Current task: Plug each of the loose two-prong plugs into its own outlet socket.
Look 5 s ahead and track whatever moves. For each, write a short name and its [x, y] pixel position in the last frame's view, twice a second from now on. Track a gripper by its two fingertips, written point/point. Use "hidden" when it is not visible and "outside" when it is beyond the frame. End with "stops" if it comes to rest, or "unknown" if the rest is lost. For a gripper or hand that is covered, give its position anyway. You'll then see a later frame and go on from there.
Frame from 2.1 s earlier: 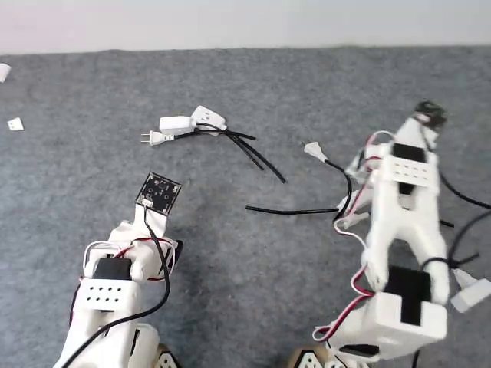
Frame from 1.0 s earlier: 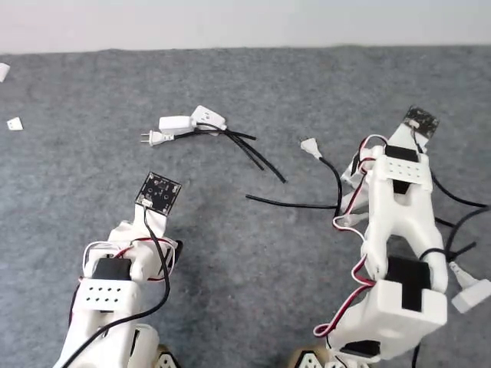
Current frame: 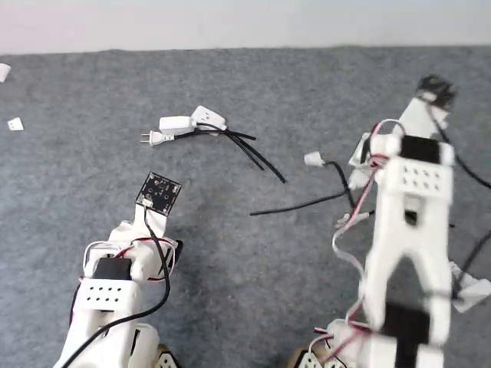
white outlet socket with black cord: [366, 175] hidden hidden hidden [267, 215] [267, 215] [267, 215] [253, 216] [229, 217] [221, 221] [217, 222]
white plug with black cord: [315, 159] [315, 208] [317, 210] [319, 213] stops
left gripper: [153, 239]/[181, 244] [153, 239]/[181, 244] [153, 239]/[181, 244] [153, 239]/[181, 244] [153, 239]/[181, 244] [193, 230]/[223, 235] [233, 221]/[265, 226] [244, 214]/[274, 220] [234, 210]/[261, 215] [223, 222]/[255, 227] [191, 220]/[223, 223]
right gripper: [375, 186]/[360, 166] [377, 189]/[361, 170] [344, 195]/[326, 185] [311, 202]/[292, 199] [278, 209]/[257, 214] [314, 215]/[292, 216] [349, 222]/[327, 218] [365, 224]/[343, 218] stops

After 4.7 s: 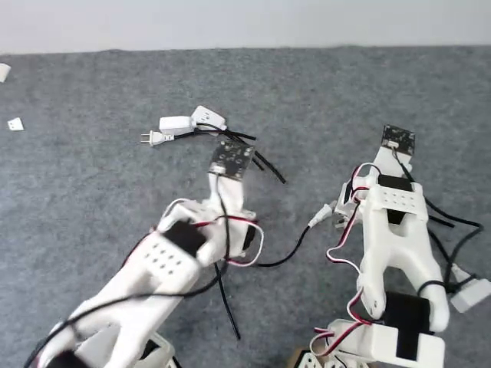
white outlet socket with black cord: [217, 222] [217, 222] [217, 222] [217, 222] [230, 229] [238, 234] [238, 234] [238, 235] [239, 238] [241, 241] [242, 244]
left gripper: [219, 226]/[252, 232] [173, 216]/[203, 216] [199, 222]/[230, 225] [193, 217]/[224, 218] [207, 222]/[237, 224] [222, 229]/[251, 232] [223, 229]/[251, 234] [224, 231]/[251, 237] [226, 234]/[250, 243] [228, 237]/[250, 248] [229, 240]/[252, 251]
right gripper: [367, 223]/[344, 217] [364, 224]/[342, 218] [364, 224]/[342, 218] [361, 224]/[338, 218] [358, 224]/[336, 219] [356, 224]/[333, 219] [327, 227]/[306, 229] [311, 227]/[296, 237] [315, 222]/[308, 239] [318, 218]/[318, 241] [318, 216]/[317, 235]

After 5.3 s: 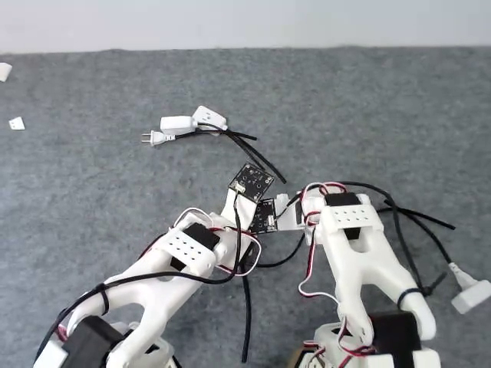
white outlet socket with black cord: [242, 244] [242, 243] [242, 241] [242, 239] [253, 243] [263, 247] [269, 249] stops
white plug with black cord: [315, 220] [315, 220] [327, 218] [339, 216] [356, 228] [373, 240] [383, 247] stops
second white plug with black cord: [351, 220] [351, 220] [355, 228] [359, 235] stops
left gripper: [229, 240]/[252, 251] [229, 238]/[252, 249] [229, 237]/[252, 248] [229, 235]/[252, 246] [232, 235]/[255, 246] [235, 235]/[258, 247] [236, 235]/[260, 247] [235, 234]/[261, 245] [230, 231]/[258, 242] [222, 232]/[246, 243] [222, 232]/[246, 243]
right gripper: [318, 215]/[317, 230] [317, 214]/[318, 226] [327, 212]/[329, 225] [338, 211]/[340, 223] [358, 220]/[353, 229] [379, 230]/[366, 235] [396, 233]/[378, 235] [404, 232]/[385, 232] [401, 238]/[383, 239] [389, 242]/[374, 249] [389, 243]/[374, 250]

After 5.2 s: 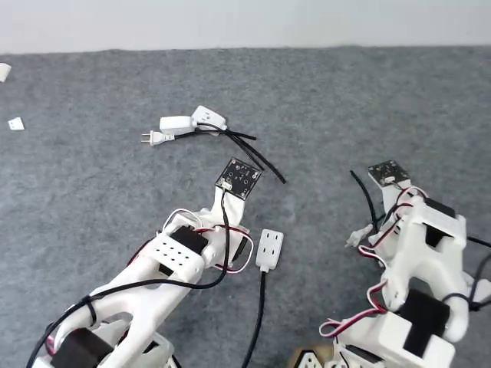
white plug with black cord: [381, 249] [375, 249] [373, 248] [369, 243] [347, 218] [320, 230] [302, 247] [320, 251] hidden hidden hidden
left gripper: [222, 232]/[246, 243] [222, 232]/[246, 243] [222, 232]/[246, 243] [222, 231]/[246, 242] [222, 224]/[244, 236] [228, 231]/[246, 248] [233, 240]/[248, 260] [225, 242]/[247, 255] [230, 244]/[258, 251] [241, 247]/[275, 257] [249, 246]/[291, 257]
right gripper: [389, 243]/[374, 250] [382, 244]/[369, 250] [380, 243]/[368, 249] [375, 240]/[363, 242] [354, 214]/[341, 219] [326, 225]/[315, 232] [308, 243]/[297, 250] [328, 247]/[315, 249] [334, 235]/[321, 234] [341, 233]/[328, 231] [346, 232]/[333, 231]

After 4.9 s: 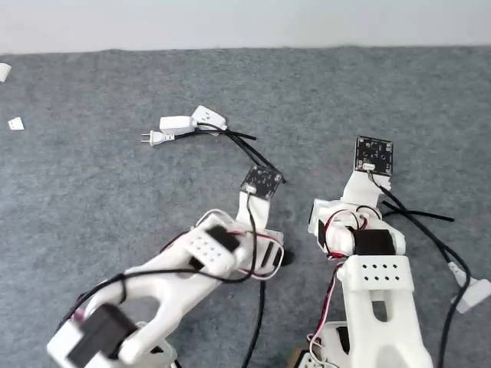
white outlet socket with black cord: [269, 249] [265, 244] [258, 220] stops
left gripper: [249, 247]/[293, 259] [252, 242]/[281, 251] [245, 217]/[275, 220] [245, 219]/[294, 227] [232, 229]/[282, 238] [208, 222]/[260, 230] [203, 221]/[255, 228] [193, 216]/[247, 218] [188, 213]/[243, 213] stops
right gripper: [346, 232]/[333, 231] [346, 232]/[333, 231] [346, 232]/[333, 231] [346, 232]/[333, 231] [334, 228]/[321, 227] [299, 225]/[286, 225] [284, 219]/[271, 219] [278, 214]/[265, 214] [276, 213]/[263, 212] stops

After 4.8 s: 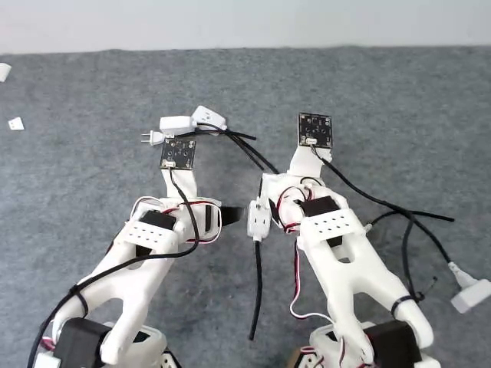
white outlet socket with black cord: [259, 220] [260, 224] [260, 229] [260, 235] stops
white plug with black cord: [265, 213] [267, 211] [272, 214] [279, 221] [313, 241] [315, 241] [317, 242] [318, 242] [320, 242] stops
right gripper: [275, 212]/[262, 211] [277, 209]/[263, 209] [281, 212]/[268, 212] [287, 219]/[274, 219] [322, 235]/[308, 234] [328, 235]/[311, 233] [329, 237]/[311, 235] [330, 239]/[311, 236] [333, 240]/[314, 238] [339, 242]/[319, 239] [339, 234]/[318, 231]

